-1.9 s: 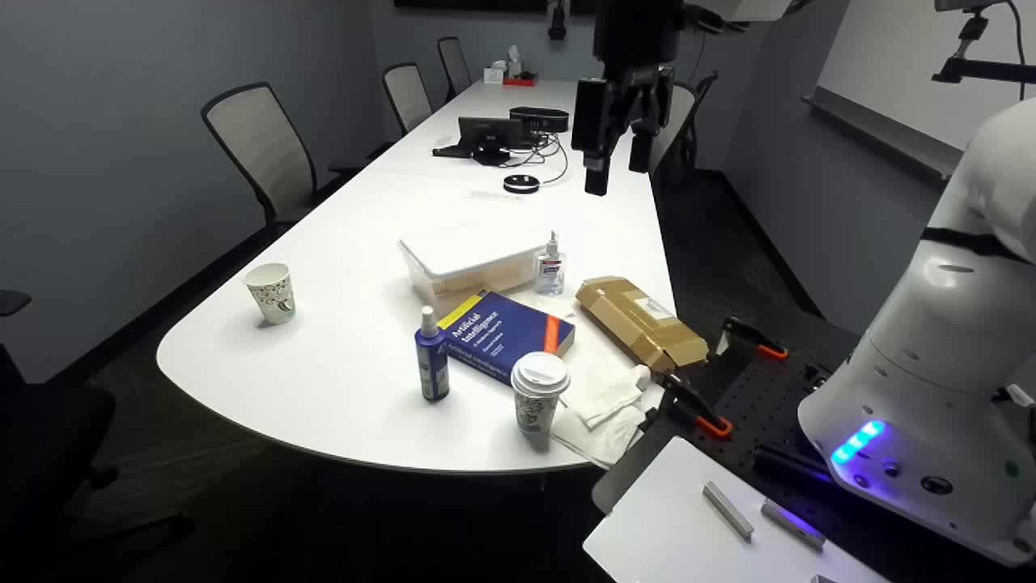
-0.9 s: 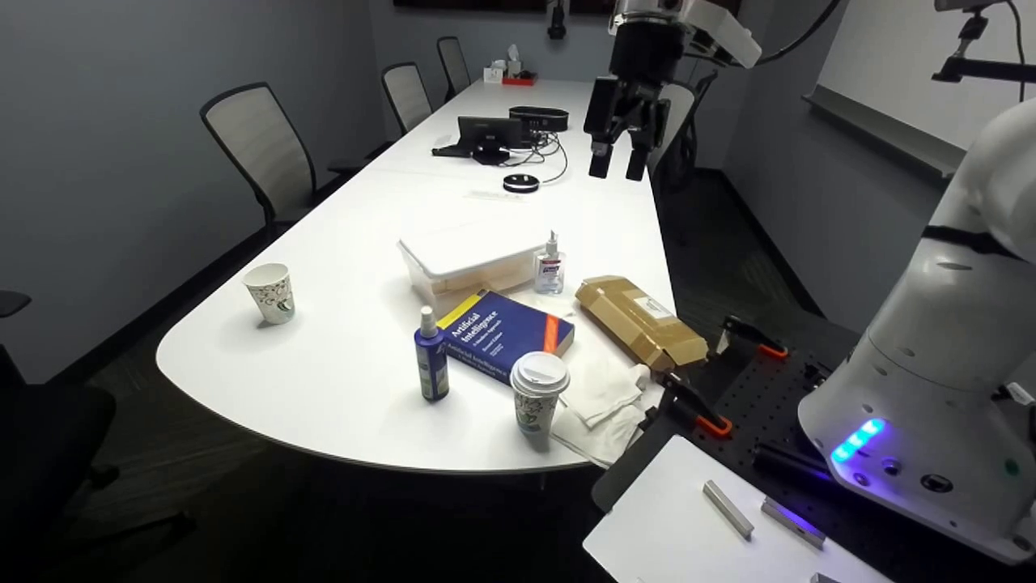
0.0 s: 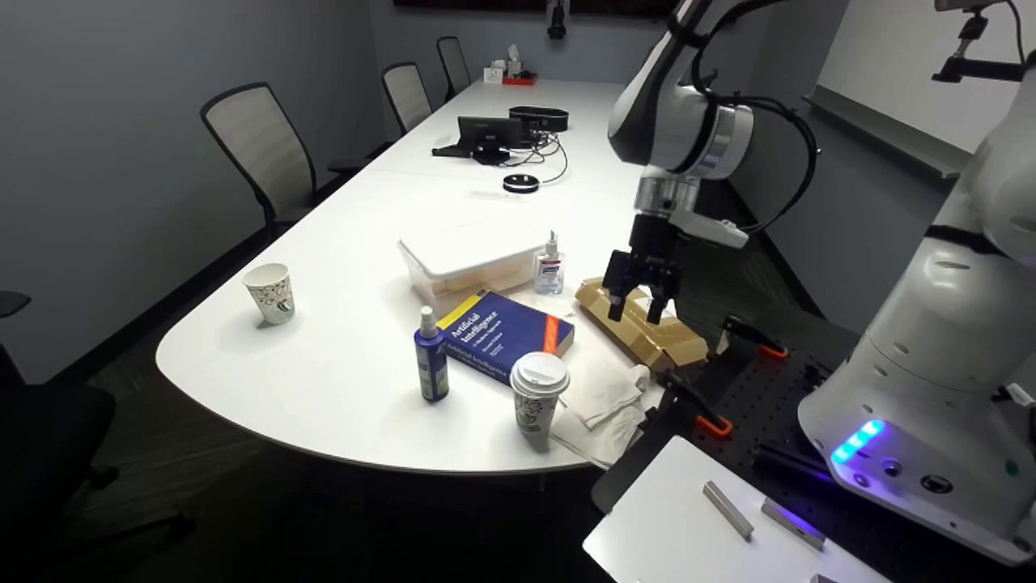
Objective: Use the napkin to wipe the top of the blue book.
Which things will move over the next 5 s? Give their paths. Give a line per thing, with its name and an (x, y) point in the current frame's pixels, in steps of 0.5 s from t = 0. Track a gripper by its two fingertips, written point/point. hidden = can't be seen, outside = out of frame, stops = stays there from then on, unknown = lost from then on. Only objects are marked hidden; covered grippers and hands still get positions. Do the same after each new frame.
white napkin: (601, 410) (601, 410) (601, 410) (601, 411) (595, 396) (585, 367) (575, 339) (548, 320) (532, 319) (513, 324) (503, 341)
white plastic cup lid: (539, 374) (539, 374) (539, 374) (539, 374) (538, 373) (536, 372) (535, 370) (486, 404) (357, 443) hidden hidden
gripper: (652, 324)/(617, 322) (630, 365)/(595, 367) (616, 377)/(583, 382) (619, 383)/(586, 393) (609, 386)/(590, 394) (595, 382)/(590, 383) (584, 339)/(579, 340) (546, 297)/(541, 298) (528, 301)/(523, 303) (512, 306)/(508, 308) (504, 321)/(500, 323)

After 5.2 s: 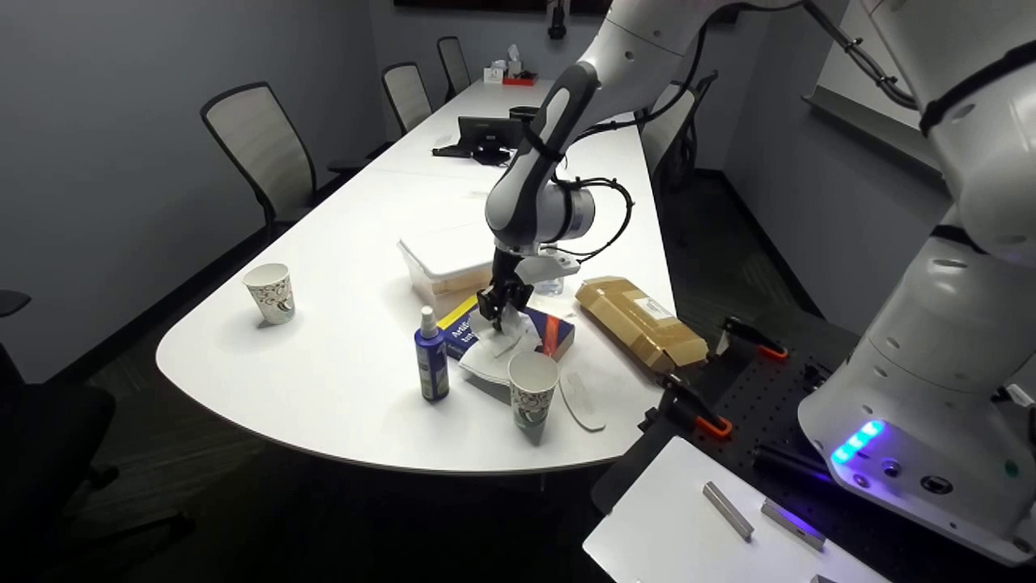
white napkin: (500, 348) (477, 339) (479, 326) (491, 326) (489, 347) (495, 343) (517, 329) (536, 338) (531, 360) (522, 355) (514, 349)
patterned paper cup: (531, 390) (531, 390) (531, 390) (531, 390) (531, 390) (531, 390) (531, 390) (527, 399) (513, 427) (491, 434) (483, 435)
gripper: (501, 328)/(497, 329) (466, 317)/(462, 319) (481, 306)/(477, 307) (501, 313)/(497, 314) (495, 338)/(491, 339) (494, 332)/(490, 333) (524, 315)/(520, 316) (545, 327)/(540, 328) (535, 351)/(531, 351) (520, 347)/(516, 348) (525, 323)/(521, 324)

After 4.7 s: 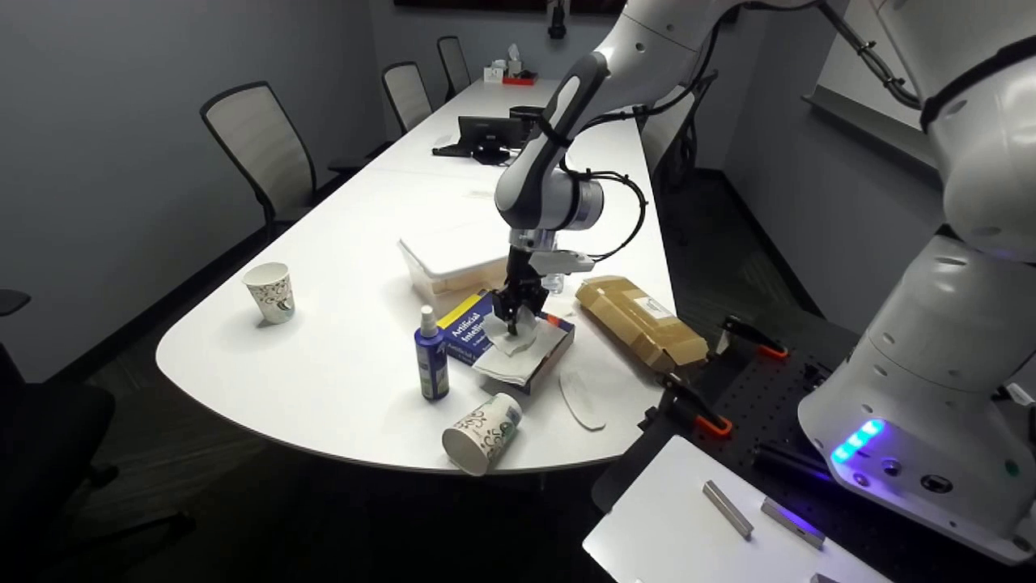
white napkin: (518, 350) (512, 349) (506, 347) (500, 337) (500, 309) (510, 318) (517, 325) (522, 319) (571, 324) (611, 348) (609, 379)
gripper: (517, 334)/(513, 335) (533, 325)/(529, 326) (522, 333)/(518, 334) (494, 321)/(490, 322) (497, 294)/(494, 295) (516, 296)/(512, 298) (513, 311)/(509, 313) (519, 302)/(515, 303) (581, 311)/(575, 310) (622, 338)/(616, 337) (629, 357)/(614, 355)

